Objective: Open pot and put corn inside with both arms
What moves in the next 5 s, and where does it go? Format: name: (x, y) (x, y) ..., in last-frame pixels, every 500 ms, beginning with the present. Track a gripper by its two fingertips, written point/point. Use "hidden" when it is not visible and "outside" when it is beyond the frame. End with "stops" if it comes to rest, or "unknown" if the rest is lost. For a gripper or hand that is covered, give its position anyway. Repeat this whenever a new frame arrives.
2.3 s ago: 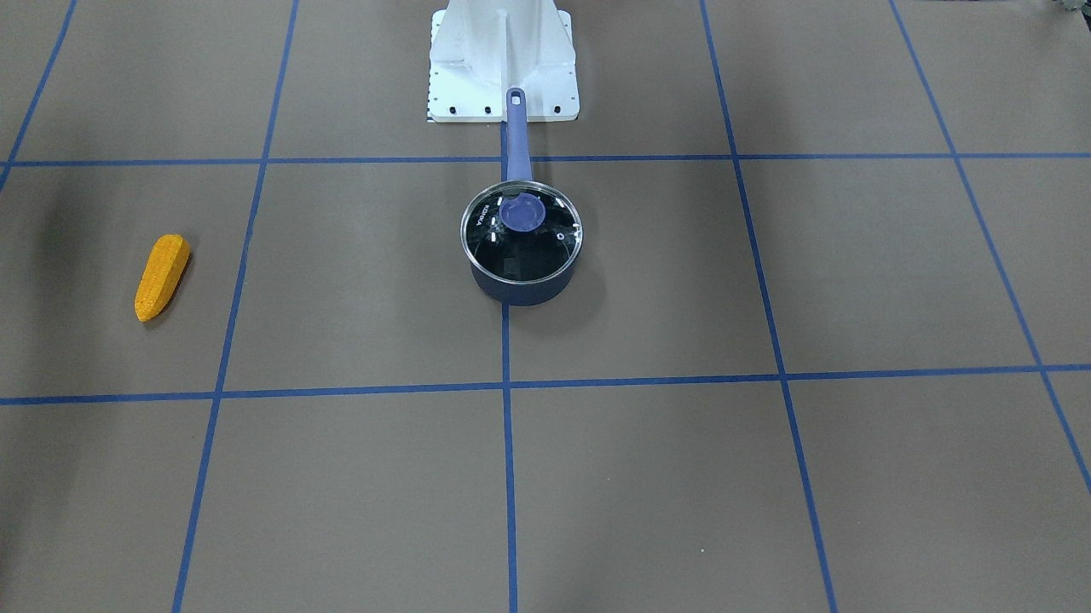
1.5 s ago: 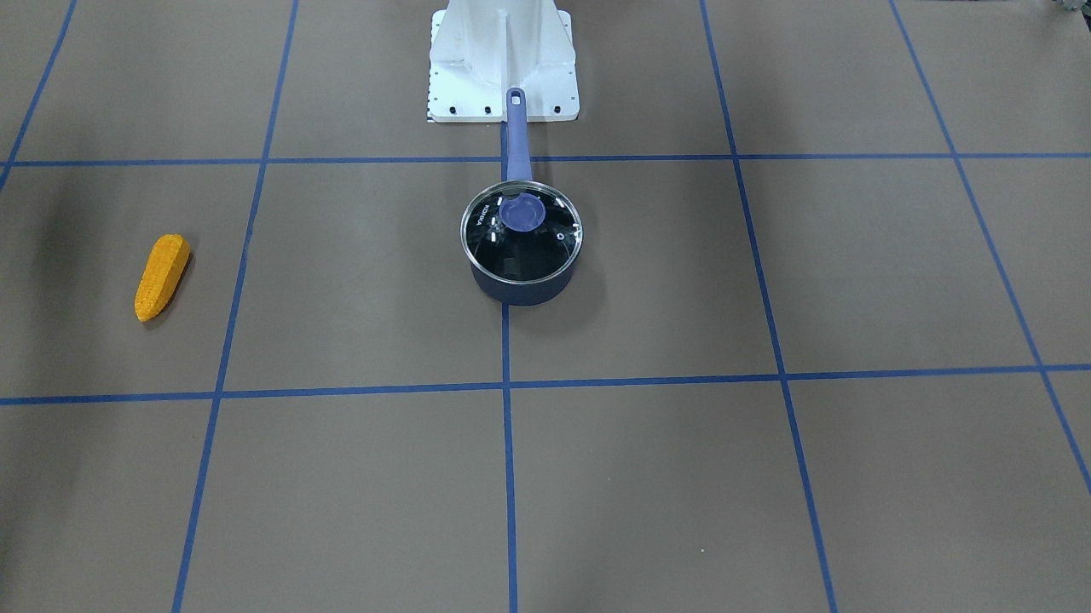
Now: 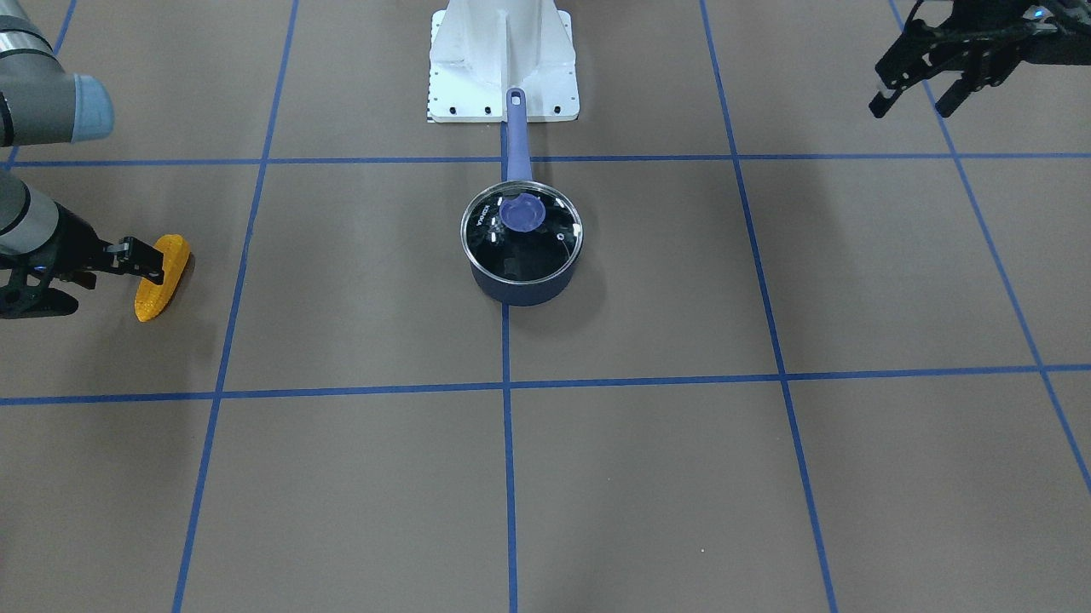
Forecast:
yellow corn cob: (162, 278) (162, 278) (162, 278) (162, 278) (169, 278) (172, 280) (167, 286) (166, 289) (173, 289) (186, 290) (202, 291)
robot's left gripper: (935, 113)/(873, 113) (839, 101)/(773, 107) (741, 112)/(677, 122) (702, 137)/(637, 150) (670, 155)/(605, 170) (630, 188)/(566, 203) (586, 212)/(525, 228) (565, 219)/(505, 236) (557, 215)/(499, 231) (550, 212)/(496, 225) (539, 211)/(498, 221)
robot's right gripper: (159, 280)/(96, 284) (176, 278)/(114, 282) (180, 277)/(120, 281) (184, 277)/(130, 280) (186, 279)/(159, 280) (183, 280)/(158, 281) (177, 291)/(150, 292) (189, 289)/(161, 289) (191, 291)/(162, 290) (195, 289)/(166, 289) (201, 291)/(172, 291)

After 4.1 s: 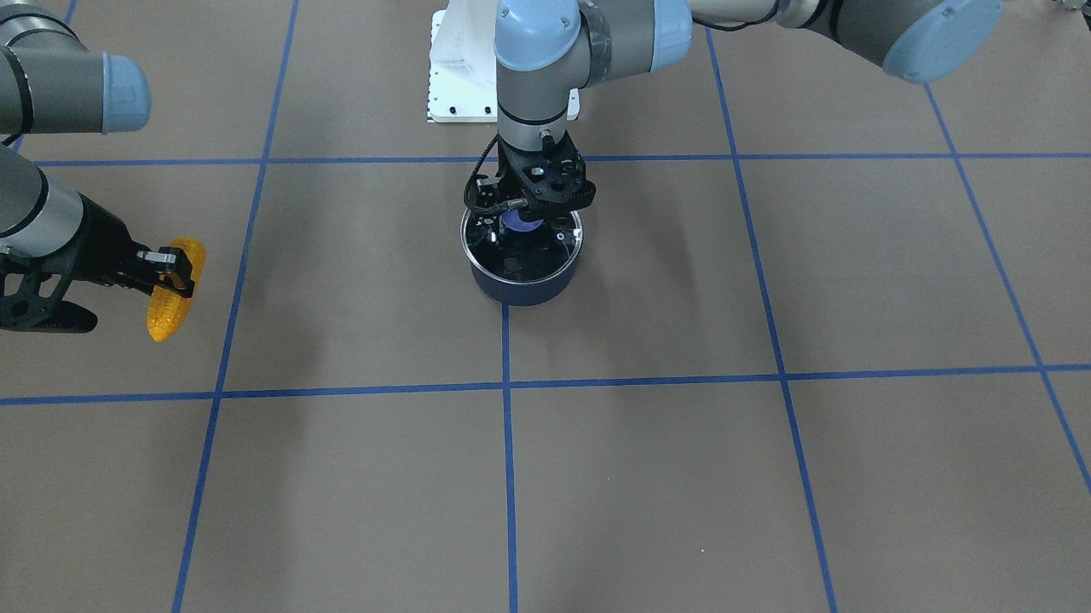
yellow corn cob: (174, 289) (189, 290) (205, 291) (242, 286) (338, 268) (435, 249) (509, 232) (520, 233) (530, 240) (537, 245) (537, 245)
glass lid with blue knob: (522, 232) (525, 224) (528, 217) (549, 210) (623, 205) (696, 201) (756, 198) (777, 208) (797, 219) (817, 231) (835, 242)
robot's left gripper: (555, 214)/(497, 229) (548, 213)/(498, 225) (537, 208)/(496, 217) (594, 177)/(552, 181) (687, 174)/(644, 175) (752, 184)/(710, 182) (780, 186)/(738, 184) (800, 189)/(757, 187) (820, 196)/(779, 193) (846, 223)/(807, 219) (875, 240)/(836, 234)
robot's right gripper: (191, 291)/(162, 290) (196, 289)/(167, 289) (205, 292)/(176, 292) (280, 283)/(250, 282) (416, 249)/(387, 247) (498, 243)/(472, 241) (522, 227)/(496, 226) (532, 223)/(495, 222) (512, 251)/(447, 251) (376, 297)/(305, 300) (233, 334)/(158, 344)

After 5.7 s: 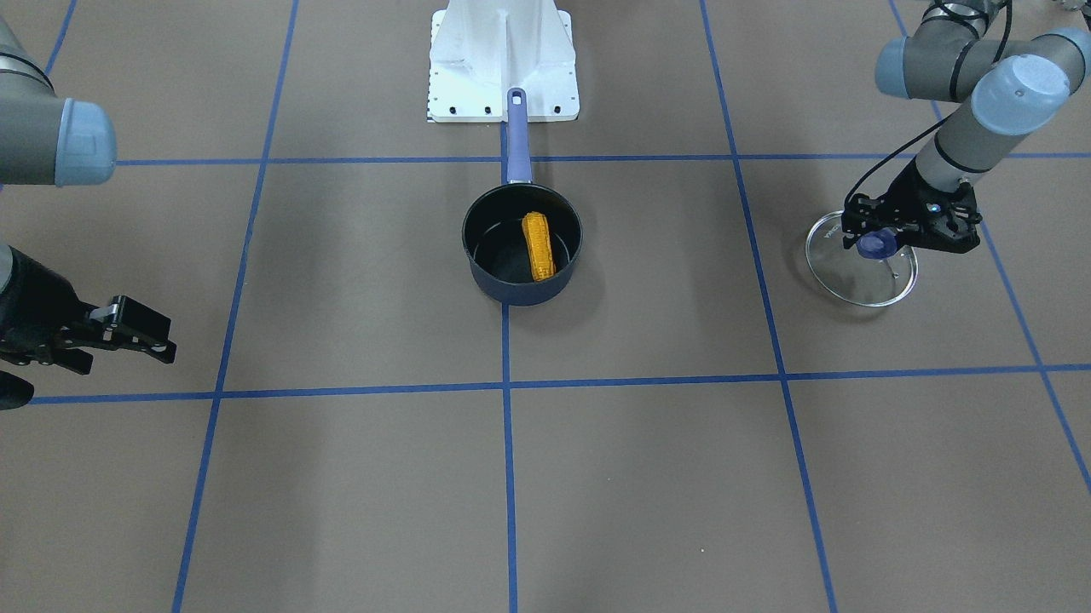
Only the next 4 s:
robot's left gripper: (888, 256)/(850, 250) (895, 258)/(857, 252) (896, 258)/(858, 252) (926, 257)/(872, 248) (1017, 242)/(960, 227) outside/(1079, 198) outside outside outside
robot's right gripper: (166, 357)/(89, 369) (163, 359)/(85, 370) (163, 360)/(85, 371) (158, 360)/(81, 371) (130, 348)/(55, 358) (86, 318)/(16, 330) (48, 268)/outside outside outside

